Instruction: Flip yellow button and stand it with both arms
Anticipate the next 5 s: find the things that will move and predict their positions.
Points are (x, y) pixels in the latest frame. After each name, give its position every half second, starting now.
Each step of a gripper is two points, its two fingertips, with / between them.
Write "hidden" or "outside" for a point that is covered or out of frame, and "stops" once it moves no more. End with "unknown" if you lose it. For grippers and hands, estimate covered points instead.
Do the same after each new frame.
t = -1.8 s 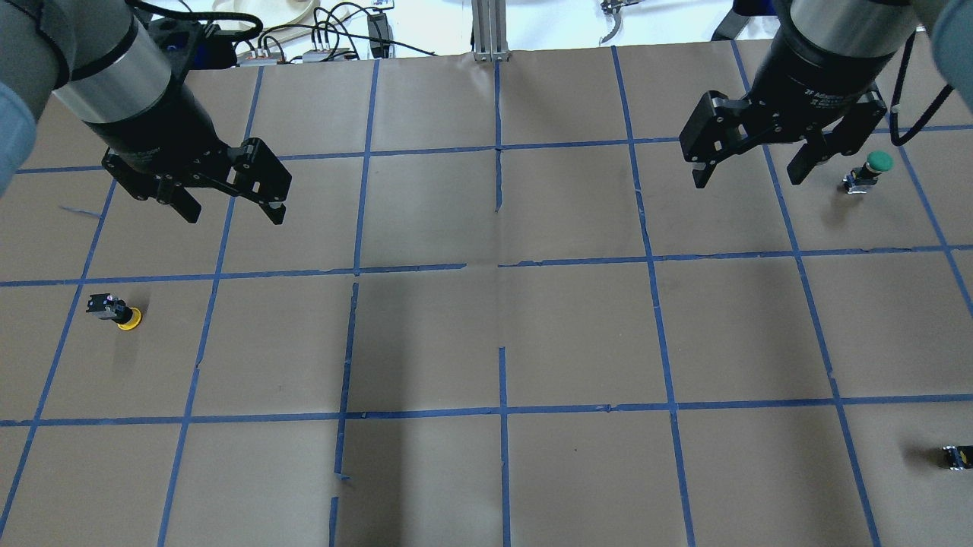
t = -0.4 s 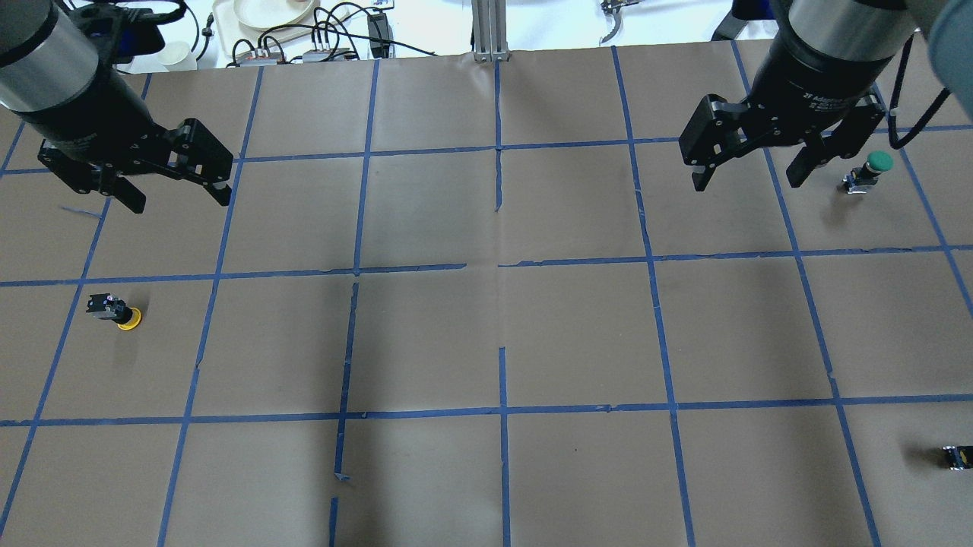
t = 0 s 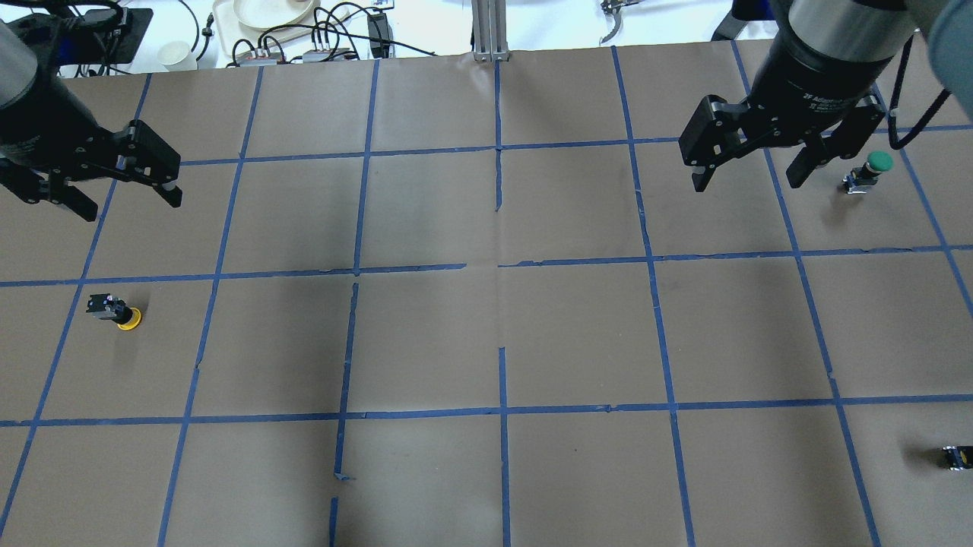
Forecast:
yellow push button: (114, 311) (114, 311) (114, 311) (114, 311) (114, 311) (114, 311) (114, 311) (114, 311) (113, 309) (190, 280) (288, 226)
robot's left gripper: (98, 215)/(176, 202) (35, 243)/(105, 231) (23, 274)/(85, 266) (53, 287)/(109, 283) (65, 298)/(116, 295) (80, 309)/(119, 306) (86, 312)/(122, 309) (88, 313)/(120, 311) (92, 311)/(114, 309) (157, 283)/(179, 275) (300, 234)/(317, 214)
robot's right gripper: (702, 185)/(789, 183) (702, 185)/(789, 183) (703, 184)/(791, 182) (703, 184)/(791, 182) (703, 184)/(791, 182) (703, 184)/(791, 182) (703, 184)/(791, 182) (703, 184)/(791, 182) (703, 184)/(791, 182) (702, 183)/(790, 182) (699, 166)/(782, 186)

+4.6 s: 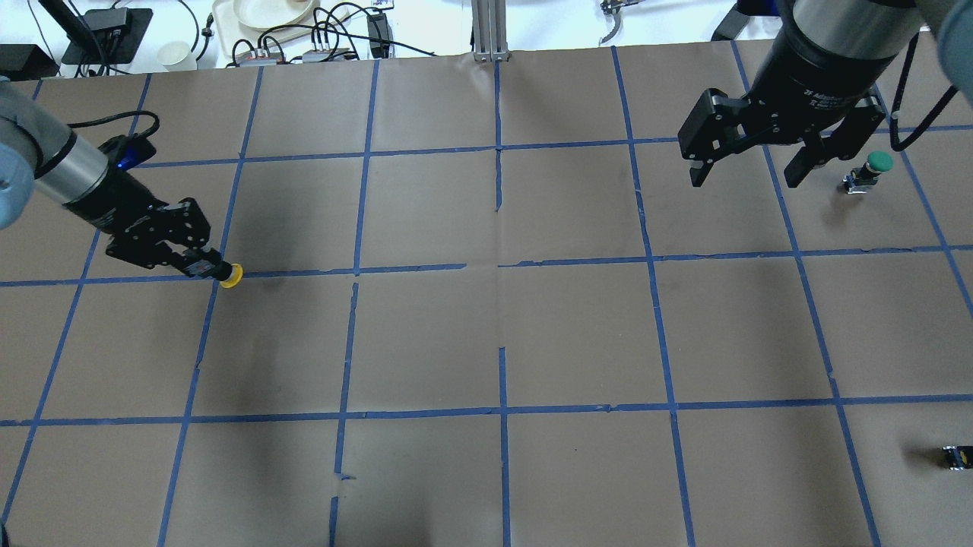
yellow push button: (214, 270) (316, 209) (418, 148) (506, 98) (533, 92) (538, 78) (538, 76) (540, 74) (542, 72) (585, 107) (688, 181)
robot's left gripper: (196, 271)/(218, 261) (333, 218)/(348, 194) (437, 145)/(442, 109) (498, 116)/(498, 74) (523, 113)/(523, 69) (528, 100)/(527, 55) (529, 98)/(527, 53) (529, 98)/(527, 52) (527, 102)/(526, 46) (500, 118)/(500, 22) (406, 174)/(429, 95)
robot's right gripper: (699, 180)/(787, 182) (702, 160)/(781, 190) (692, 103)/(740, 174) (632, 47)/(651, 144) (586, 29)/(597, 127) (553, 47)/(567, 138) (554, 42)/(565, 121) (552, 57)/(559, 102) (555, 54)/(561, 99) (576, 71)/(585, 114) (692, 172)/(716, 196)

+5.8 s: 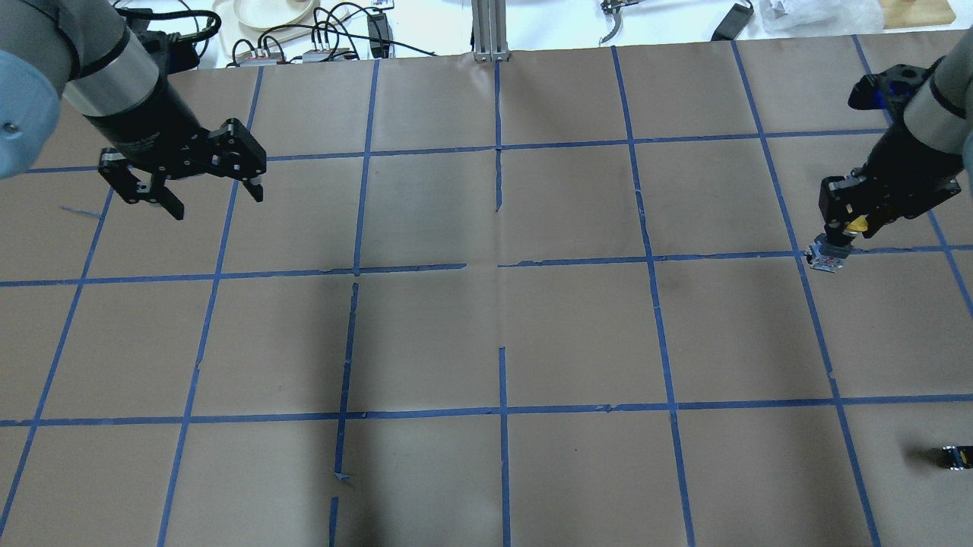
yellow push button: (836, 245) (891, 271) (909, 293) (910, 297) stops
robot's left gripper: (186, 214)/(258, 197) (144, 214)/(224, 212) (177, 229)/(255, 226) (187, 235)/(264, 234) (187, 236)/(264, 234) (187, 236)/(264, 234) (186, 235)/(264, 233) (191, 233)/(268, 231) stops
robot's right gripper: (833, 234)/(865, 233) (898, 262)/(926, 256) (914, 290)/(941, 285) (913, 305)/(941, 301) (911, 304)/(970, 297) (965, 258)/outside (971, 206)/outside (832, 160)/(915, 164) (703, 172)/(788, 173) (666, 176)/(751, 172) (665, 172)/(749, 168)

